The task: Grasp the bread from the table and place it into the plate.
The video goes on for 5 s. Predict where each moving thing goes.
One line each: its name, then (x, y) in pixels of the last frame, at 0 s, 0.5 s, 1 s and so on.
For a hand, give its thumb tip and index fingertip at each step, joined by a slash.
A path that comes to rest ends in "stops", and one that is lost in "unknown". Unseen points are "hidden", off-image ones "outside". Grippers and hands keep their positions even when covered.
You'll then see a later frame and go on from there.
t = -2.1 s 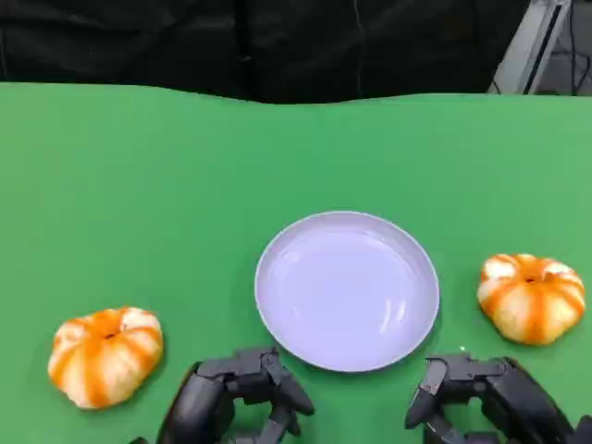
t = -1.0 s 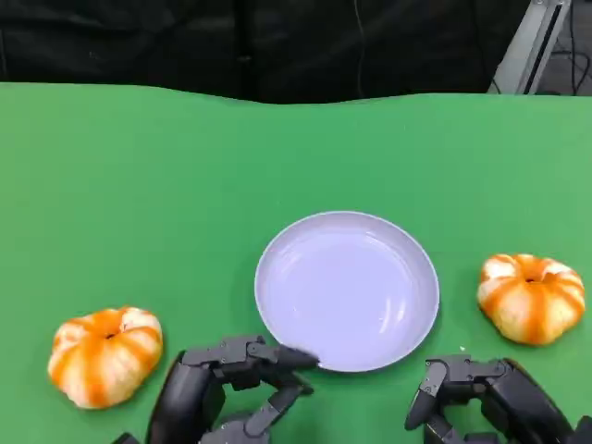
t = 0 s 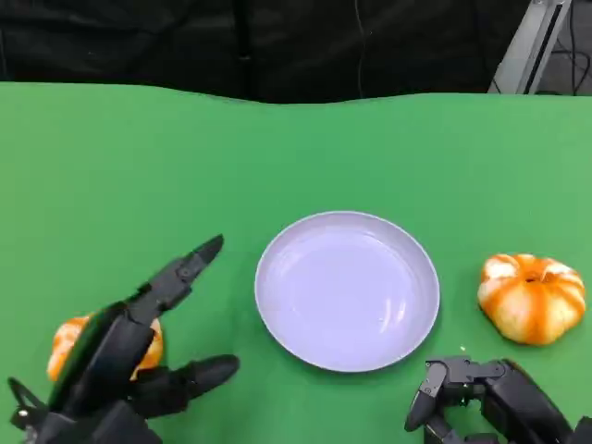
orange striped bread roll: (105, 357) (105, 357) (105, 357) (103, 354) (104, 352) (107, 352) (117, 349) (135, 338) (183, 307) (247, 285) (304, 273)
left robot hand: (238, 362)/(222, 236) (187, 374)/(166, 259) (156, 385)/(132, 287) (138, 386)/(123, 305) (134, 382)/(128, 310) (135, 381)/(132, 311) (146, 383)/(140, 318) (164, 379)/(154, 320) (209, 351)/(200, 291) (270, 332)/(263, 269) (322, 320)/(321, 257)

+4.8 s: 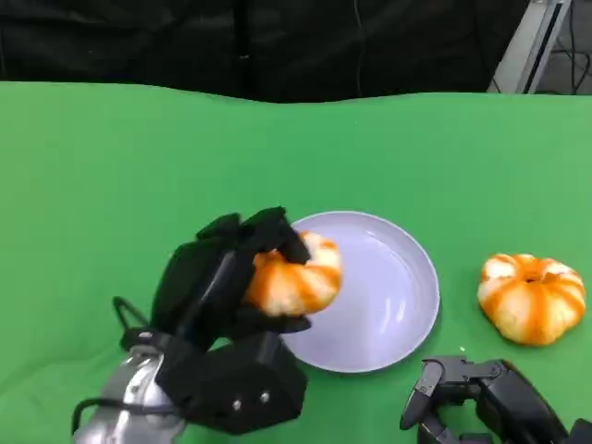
orange striped bread roll: (290, 275) (324, 270) (344, 267) (343, 270) (346, 276) (354, 287) (359, 301) (360, 316) (360, 323) stops
left robot hand: (310, 323)/(307, 259) (340, 315)/(341, 253) (356, 311)/(361, 250) (352, 310)/(361, 252) (353, 308)/(365, 252) (361, 303)/(377, 247) (361, 296)/(377, 240) (348, 287)/(359, 228) (322, 283)/(331, 217) (288, 282)/(294, 206) (265, 328)/(277, 243)

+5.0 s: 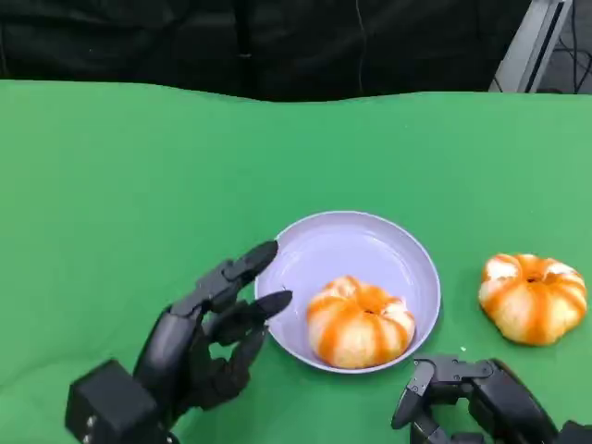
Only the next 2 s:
left robot hand: (265, 328)/(277, 243) (253, 381)/(261, 301) (263, 388)/(282, 329) (267, 396)/(293, 364) (261, 405)/(289, 409)

